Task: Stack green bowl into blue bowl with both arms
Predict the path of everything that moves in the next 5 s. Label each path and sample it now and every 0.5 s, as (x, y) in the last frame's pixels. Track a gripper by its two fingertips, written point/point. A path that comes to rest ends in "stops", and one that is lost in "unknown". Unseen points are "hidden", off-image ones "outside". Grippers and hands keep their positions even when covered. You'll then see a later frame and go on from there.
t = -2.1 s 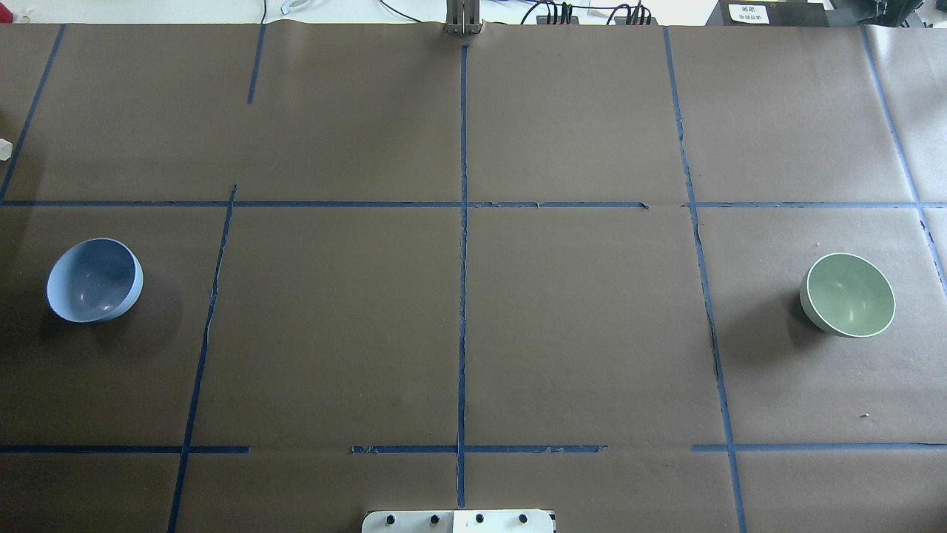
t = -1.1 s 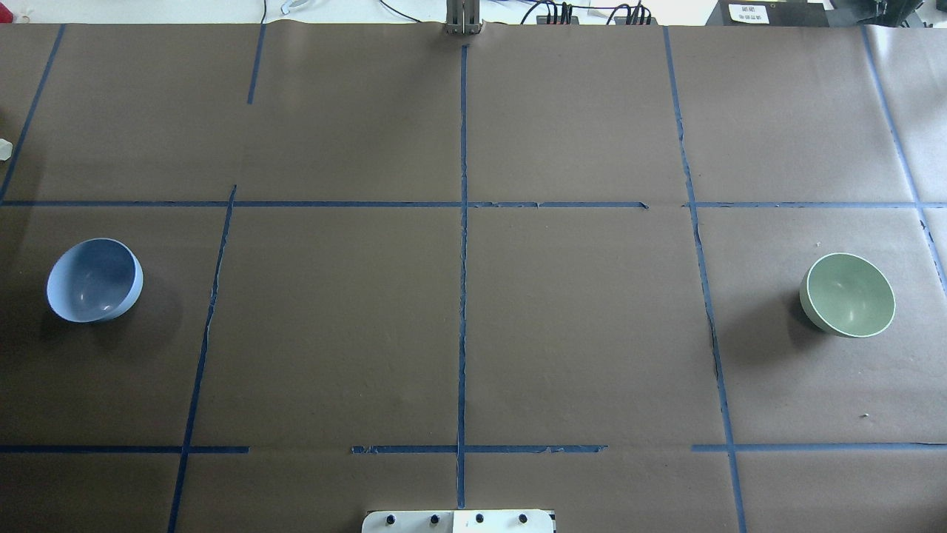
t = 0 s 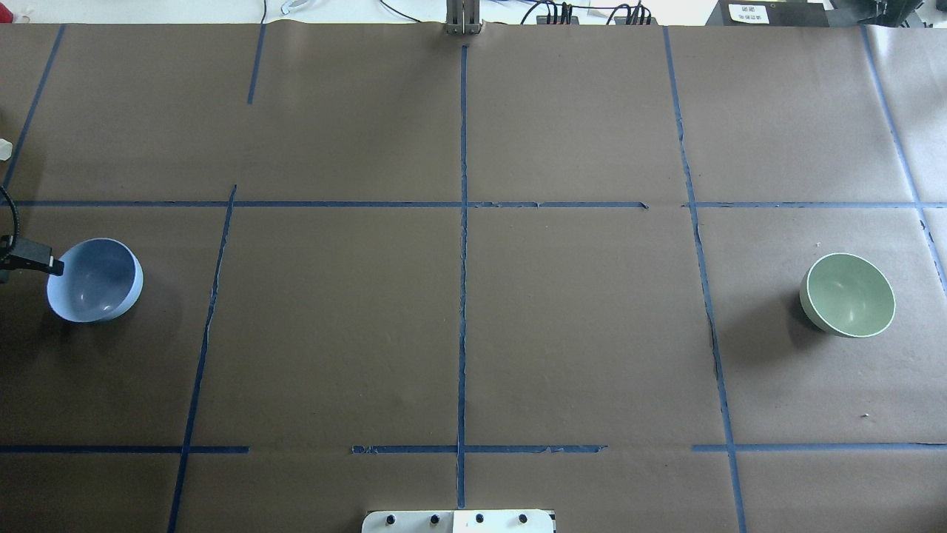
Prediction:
blue bowl: (95, 280) (95, 280) (101, 278) (150, 236) (278, 232) (431, 264) (470, 283) (463, 291) stops
robot's left gripper: (8, 275)/(59, 268) (39, 291)/(85, 285) (72, 295)/(78, 295) (100, 262)/(102, 261) (265, 244)/(268, 243) (415, 293)/(418, 292) (431, 304)/(434, 303) (410, 304)/(432, 296) (354, 269)/(408, 242) (284, 232)/(345, 203) (257, 225)/(321, 196)
robot's right gripper: outside outside outside outside outside outside outside outside outside (899, 247)/outside (859, 271)/(906, 276)

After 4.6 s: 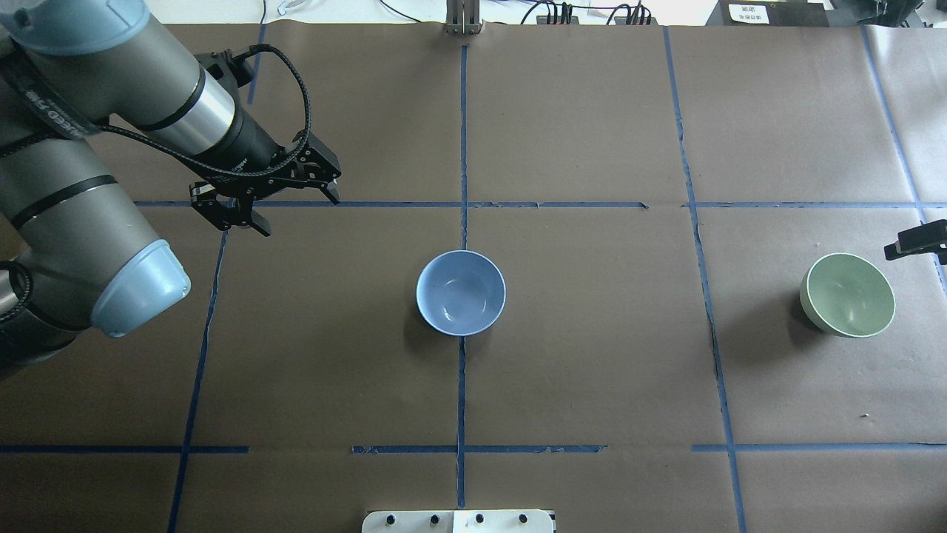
green bowl: (848, 295) (848, 295) (845, 290) (823, 263) (722, 194) (613, 186) (541, 220) (479, 274) (462, 289) stops
robot's left gripper: (273, 229)/(335, 200) (255, 224)/(318, 195) (251, 220)/(315, 191) (244, 220)/(307, 191) (143, 212)/(208, 203) (98, 214)/(163, 210) (74, 219)/(141, 213) (60, 216)/(127, 209) (53, 220)/(121, 213) outside/(59, 209) outside
robot's right gripper: (886, 253)/(935, 257) (857, 276)/(902, 281) (863, 286)/(887, 289) (855, 270)/(857, 270) (763, 196)/(765, 197) (613, 205)/(615, 205) (525, 257)/(528, 257) (502, 276)/(509, 278) (484, 258)/(532, 273) (557, 222)/(615, 229) (714, 183)/(773, 174)

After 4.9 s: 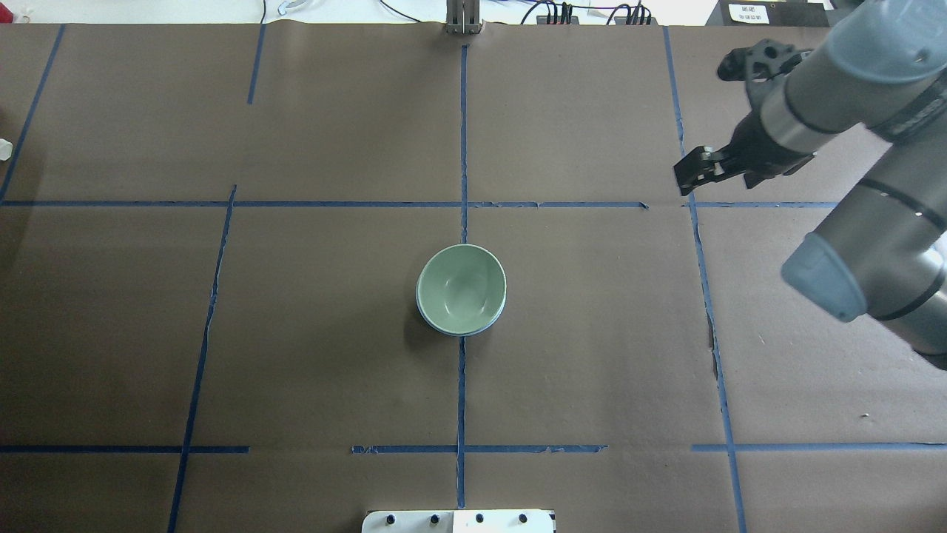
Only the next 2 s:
robot's right gripper: (678, 190)/(737, 184) (869, 170)/(921, 156) outside outside outside

